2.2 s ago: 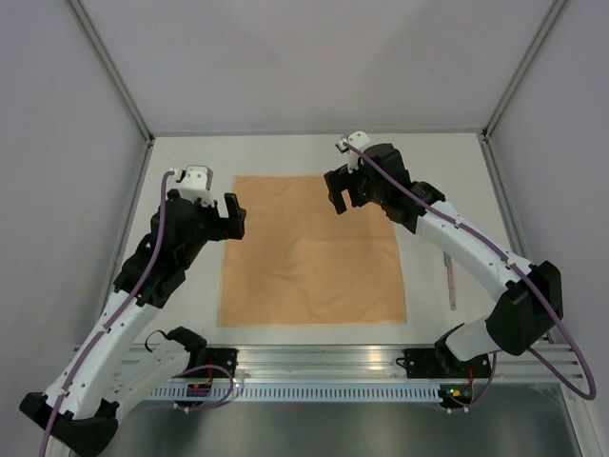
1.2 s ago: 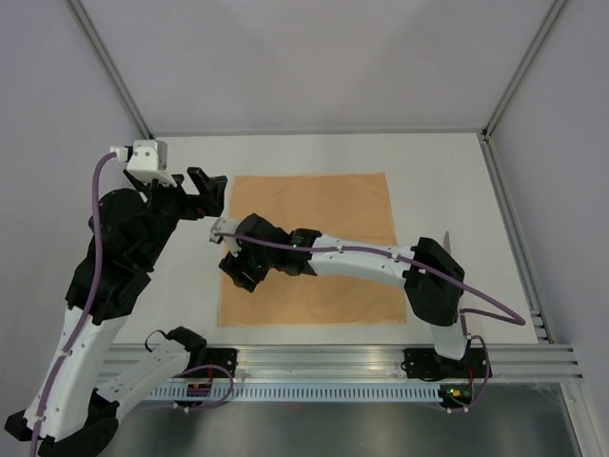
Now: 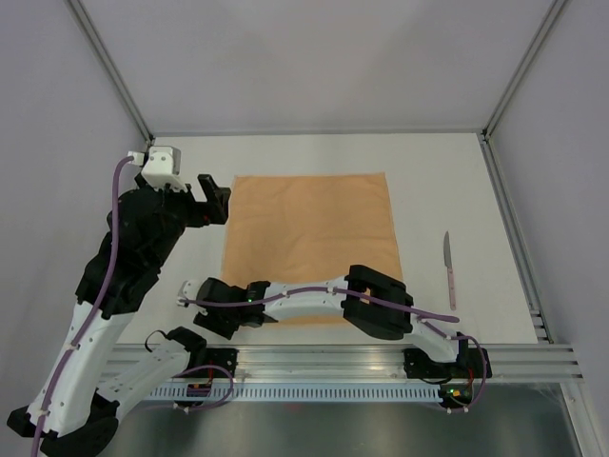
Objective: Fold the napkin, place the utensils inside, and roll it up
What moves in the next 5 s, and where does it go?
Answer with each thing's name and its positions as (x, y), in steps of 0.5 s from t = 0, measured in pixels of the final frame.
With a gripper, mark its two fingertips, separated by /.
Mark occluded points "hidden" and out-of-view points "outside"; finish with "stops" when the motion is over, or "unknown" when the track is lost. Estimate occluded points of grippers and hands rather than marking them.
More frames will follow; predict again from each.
peach cloth napkin: (311, 249) (311, 249) (311, 249) (312, 249) (313, 247) (317, 244) (324, 239) (331, 234) (335, 230) (338, 228) (340, 226)
robot's left gripper: (190, 187)/(228, 188) (192, 193)/(229, 194) (192, 195)/(229, 196) (192, 195)/(229, 196) (193, 195)/(230, 195) (206, 195)/(241, 195) (214, 195)/(247, 195) (217, 194)/(250, 194) (222, 194)/(254, 194) stops
robot's right gripper: (217, 330)/(223, 317) (217, 328)/(222, 314) (218, 321)/(220, 315) (221, 313)/(221, 313) (224, 287)/(224, 287) (274, 246)/(274, 246) (309, 229)/(309, 229) (335, 206)/(335, 206) (355, 195)/(355, 195) (365, 184)/(365, 184) (373, 182)/(373, 182)

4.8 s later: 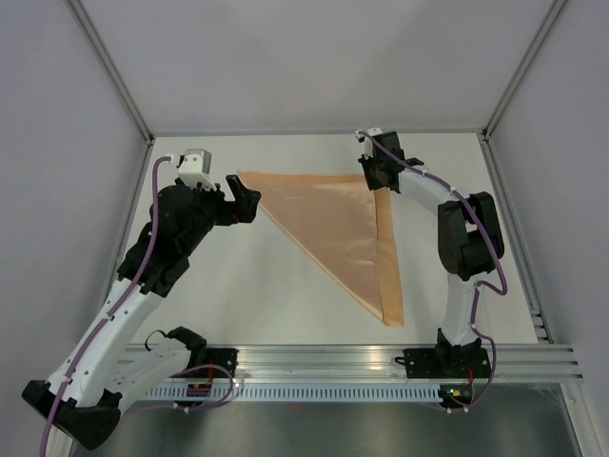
robot's left gripper: (226, 193)/(258, 193) (228, 193)/(260, 194) (229, 191)/(260, 192) (230, 192)/(262, 192) (231, 194)/(262, 194) (231, 195)/(262, 195) (232, 195)/(263, 195) (232, 196)/(263, 196) (233, 196)/(264, 196) (245, 204)/(273, 204) (256, 210)/(281, 212)
robot's right gripper: (372, 181)/(372, 181) (377, 181)/(377, 181) (383, 176)/(383, 176) (386, 175)/(386, 175) (385, 169)/(385, 169) (385, 172)/(385, 172) (386, 172)/(386, 172) (387, 173)/(387, 173) (382, 173)/(392, 171) (419, 180)/(437, 178) (451, 257)/(469, 254)

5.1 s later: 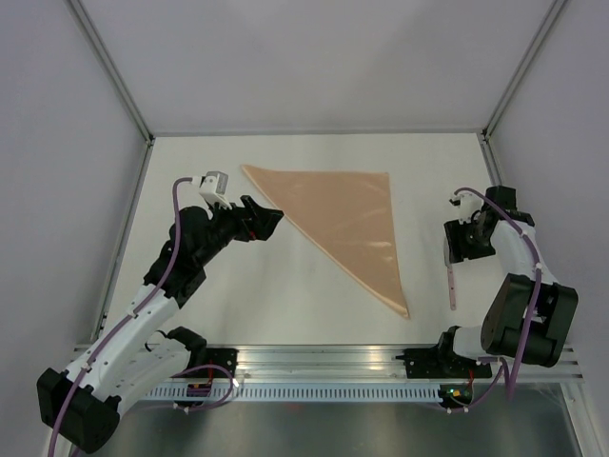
knife with pink handle: (450, 270) (450, 270) (446, 254) (442, 238) (412, 214) (338, 219) (315, 227) (314, 232) stops
robot's left gripper: (256, 210)/(281, 211) (257, 209)/(281, 210) (257, 209)/(281, 210) (258, 209)/(283, 210) (257, 201)/(283, 200) (241, 186)/(269, 184) (236, 189)/(265, 187) stops
robot's right gripper: (450, 260)/(468, 256) (446, 279)/(461, 275) (450, 279)/(452, 278) (444, 252)/(446, 252) (414, 214)/(415, 214) (337, 225)/(338, 225) (321, 235)/(321, 234) (318, 240)/(319, 240) (319, 240)/(319, 239) (319, 240)/(319, 239) (314, 239)/(322, 232)

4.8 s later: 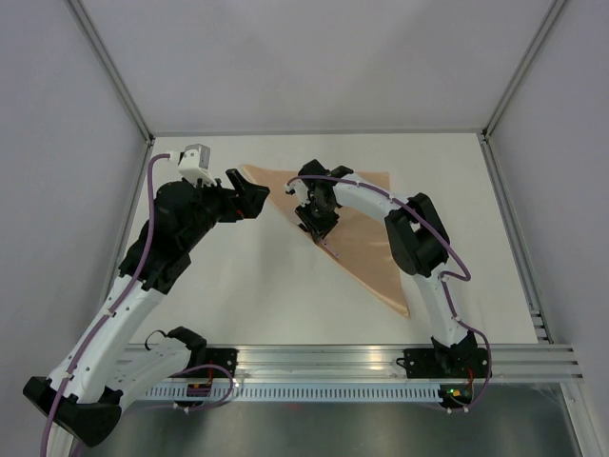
robot's left gripper: (237, 191)/(267, 189) (242, 188)/(271, 188) (312, 223)/(338, 242) (356, 270)/(370, 301) (384, 290)/(392, 321) (395, 297)/(400, 323) (398, 300)/(402, 319) (400, 305)/(402, 314) (400, 307)/(400, 308) (401, 302)/(401, 302) (378, 250)/(378, 250)
robot's right gripper: (316, 241)/(321, 237) (309, 217)/(320, 209) (402, 174)/(416, 173) (410, 182)/(424, 183) stops

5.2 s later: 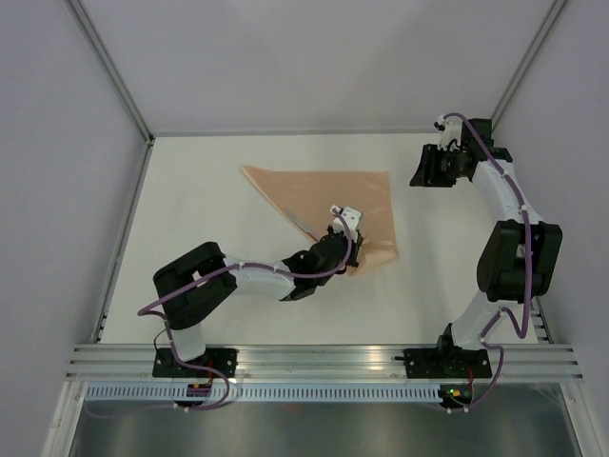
robot's left gripper: (363, 238)/(363, 238) (323, 215)/(323, 215) (310, 213)/(310, 213) (303, 212)/(303, 212) (301, 216)/(301, 216) (297, 218)/(300, 217) (292, 215)/(300, 212) (277, 208)/(285, 204) (234, 176)/(244, 166) (238, 178)/(246, 169) (245, 173)/(246, 172)

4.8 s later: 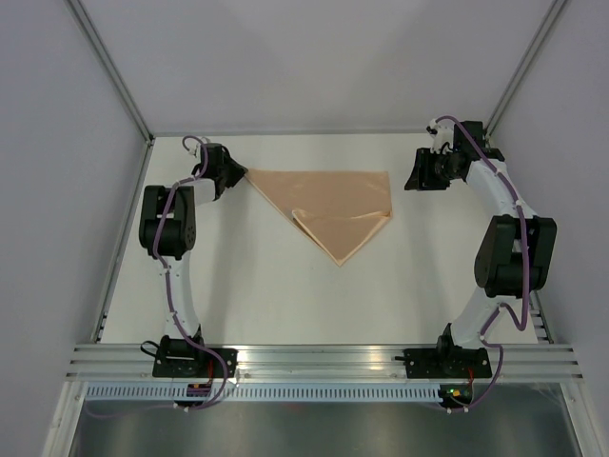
peach cloth napkin: (332, 207) (334, 207) (336, 207) (338, 209) (341, 212) (344, 215) (348, 219) (350, 221) stops
robot's left gripper: (243, 174)/(246, 171) (249, 174)/(249, 174) (264, 160)/(264, 160) (314, 186)/(314, 186) (329, 220)/(329, 220) (334, 235)/(334, 235) (340, 244)/(340, 244) (342, 233)/(342, 233) (344, 243)/(344, 243) (347, 254)/(351, 257) (349, 256)/(354, 261)
robot's right gripper: (406, 187)/(416, 187) (400, 188)/(410, 189) (379, 198)/(389, 197) stops

